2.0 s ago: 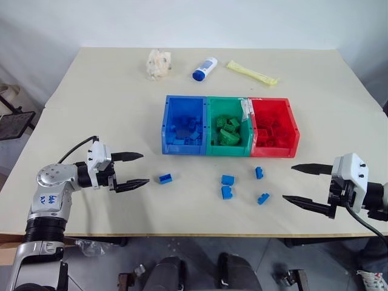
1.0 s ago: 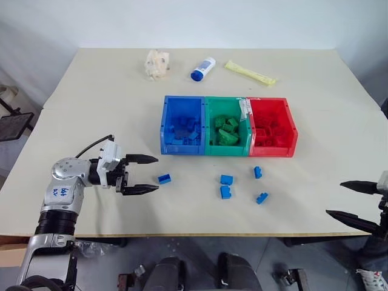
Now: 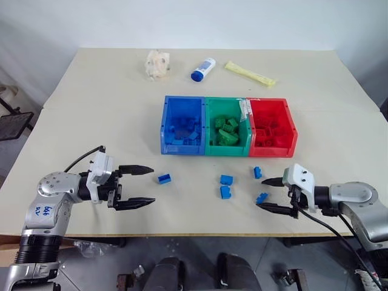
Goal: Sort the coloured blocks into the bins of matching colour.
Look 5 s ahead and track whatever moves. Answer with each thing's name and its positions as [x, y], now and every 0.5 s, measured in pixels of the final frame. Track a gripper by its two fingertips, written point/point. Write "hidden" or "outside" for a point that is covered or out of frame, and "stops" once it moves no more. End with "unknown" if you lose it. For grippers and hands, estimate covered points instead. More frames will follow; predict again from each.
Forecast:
blue block: [262, 198] [256, 190] [219, 159] [176, 132] [177, 134] [182, 133] [182, 133] [182, 133] [179, 133] [179, 133] hidden
blue block: [258, 172] [258, 172] [256, 172] [255, 172] [256, 172] [259, 173] [259, 173] [258, 173] [250, 152] [186, 126] [178, 130]
left gripper: [155, 170]/[156, 199] [155, 166]/[156, 196] [157, 162]/[159, 191] [161, 157]/[163, 186] [162, 153]/[165, 182] [164, 152]/[166, 182] [164, 154]/[166, 184] [164, 155]/[166, 185] [162, 156]/[164, 186] [165, 154]/[167, 184] [166, 153]/[167, 184]
right gripper: [261, 182]/[256, 204] [253, 183]/[249, 196] [223, 143]/[217, 158] [197, 107]/[187, 129] [238, 140]/[231, 168] [287, 170]/[279, 196] [273, 166]/[262, 186] [259, 169]/[253, 177] [252, 147]/[246, 156] [195, 100]/[185, 118] [226, 124]/[214, 148]

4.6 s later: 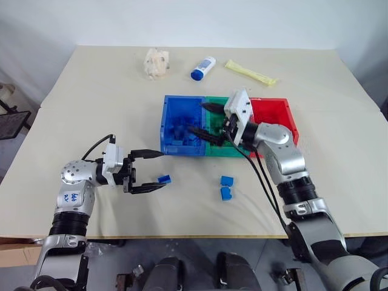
blue block: [226, 193] [226, 193] [226, 192] [227, 193] [227, 193] [227, 193] [224, 189] [208, 165] [192, 141] [186, 131] [188, 130]
left gripper: [165, 153]/[167, 184] [166, 153]/[167, 184] [167, 153]/[168, 184] [169, 156]/[170, 186] [167, 163]/[169, 194] [166, 169]/[168, 200] [166, 166]/[169, 198] [167, 163]/[169, 194] [168, 160]/[170, 191] stops
right gripper: [201, 104]/[187, 128] [233, 129]/[221, 153] [265, 153]/[255, 179] [260, 169]/[254, 196] [239, 176]/[237, 202] [220, 183]/[220, 206] [224, 183]/[221, 199] [228, 167]/[223, 188] [231, 151]/[226, 177] [263, 162]/[258, 189] [271, 164]/[263, 190]

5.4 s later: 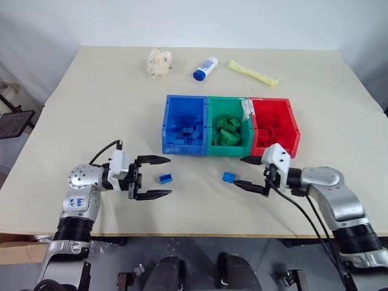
blue block: [178, 128] [177, 128] [176, 128] [174, 128] [173, 128] [172, 129] [170, 129] [175, 129] [178, 129] [181, 128] [182, 128]
blue block: [188, 130] [186, 131] [185, 131] [184, 131] [182, 131] [181, 132] [180, 132] [185, 132] [188, 132] [191, 132] [192, 132]
blue block: [229, 177] [227, 167] [225, 156] [211, 140] [195, 129] [185, 122] [184, 122] [189, 122] [192, 122] [194, 122] [196, 122]
blue block: [166, 178] [164, 179] [163, 179] [162, 180] [161, 180] [160, 181] [159, 181] [163, 180] [166, 179] [170, 175] [179, 158]
left gripper: [171, 160]/[172, 191] [169, 162]/[171, 192] [168, 164]/[170, 194] [165, 164]/[169, 193] [159, 164]/[166, 191] [147, 160]/[158, 184] [117, 182]/[134, 205] [106, 188]/[124, 214] [149, 172]/[164, 195] [170, 166]/[175, 178] [182, 152]/[187, 160]
right gripper: [239, 159]/[232, 182] [233, 154]/[227, 172] [226, 149]/[221, 161] [215, 135]/[209, 149] [207, 125]/[202, 148] [227, 142]/[226, 170] [252, 153]/[252, 181] [255, 151]/[257, 180] [256, 163]/[261, 195] [258, 161]/[259, 192] [269, 150]/[263, 180]

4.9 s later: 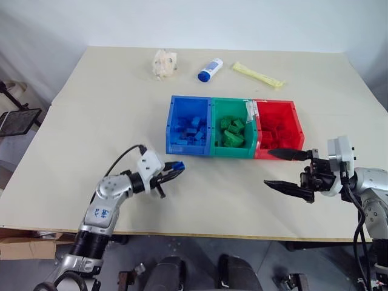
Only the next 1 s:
blue block: [178, 167] [180, 126] [180, 132]
left gripper: [181, 162]/[184, 169] [189, 112]/[196, 126] [169, 123]/[179, 145]
right gripper: [267, 152]/[263, 181] [273, 146]/[264, 175] [286, 143]/[278, 171]

